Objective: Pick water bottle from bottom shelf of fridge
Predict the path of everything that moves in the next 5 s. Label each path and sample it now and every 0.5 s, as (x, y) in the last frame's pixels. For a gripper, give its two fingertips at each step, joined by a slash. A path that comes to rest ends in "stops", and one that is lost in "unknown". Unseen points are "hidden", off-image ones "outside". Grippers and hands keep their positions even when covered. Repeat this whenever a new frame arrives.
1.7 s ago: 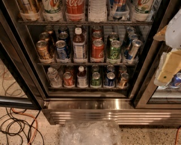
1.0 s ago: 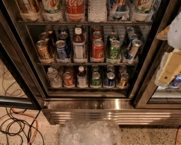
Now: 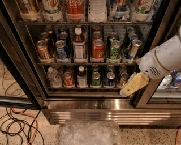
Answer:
robot gripper: (122, 94)/(135, 61) (120, 95)/(135, 64) (109, 100)/(126, 71) (99, 98)/(119, 71) (93, 101)/(114, 76) (86, 105)/(109, 82) (80, 105)/(105, 83) (77, 104)/(102, 83) (71, 103)/(97, 83) (67, 103)/(93, 83) (64, 102)/(90, 83)

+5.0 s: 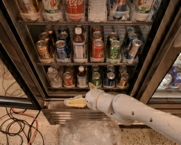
robot gripper: (64, 102)/(90, 83) (58, 100)/(85, 82) (55, 99)/(82, 81) (54, 99)/(81, 80) (53, 99)/(79, 80) (51, 99)/(77, 79) (51, 97)/(74, 79) (51, 95)/(71, 80) (46, 94)/(67, 78) (44, 91)/(63, 77) (44, 89)/(61, 77)

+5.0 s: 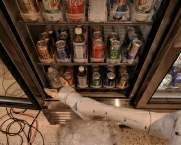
clear water bottle: (54, 77) (54, 77) (52, 77) (49, 77) (50, 77) (51, 78) (51, 78) (50, 77) (50, 77) (49, 78) (48, 80)
robot gripper: (44, 89)/(61, 77) (40, 91)/(58, 77) (37, 92)/(55, 77) (36, 92)/(54, 76) (41, 90)/(57, 75) (46, 89)/(61, 74) (43, 88)/(59, 73) (40, 86)/(57, 72) (40, 85)/(55, 72) (40, 85)/(53, 73) (41, 85)/(52, 74)

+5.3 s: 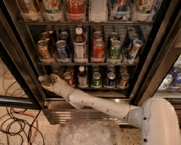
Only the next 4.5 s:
clear water bottle: (48, 81) (55, 79) (58, 80) (61, 80) (65, 80) (70, 80) (78, 80) (82, 79) (83, 83) (84, 89)
clear water bottle: (58, 71) (58, 71) (57, 72) (57, 74) (57, 77) (57, 78) stops
brown drink bottle with white cap: (82, 77) (82, 77) (82, 77) (82, 77) (82, 77) (83, 77) (85, 76) (88, 76) stops
robot gripper: (42, 85)/(51, 74) (49, 81)/(58, 74) (51, 80)/(62, 74) (54, 81)/(65, 75) (58, 81)/(69, 75) (63, 81)/(74, 76) (72, 80)/(83, 75) (75, 79)/(86, 74) (77, 83)/(87, 78) (78, 89)/(87, 84)

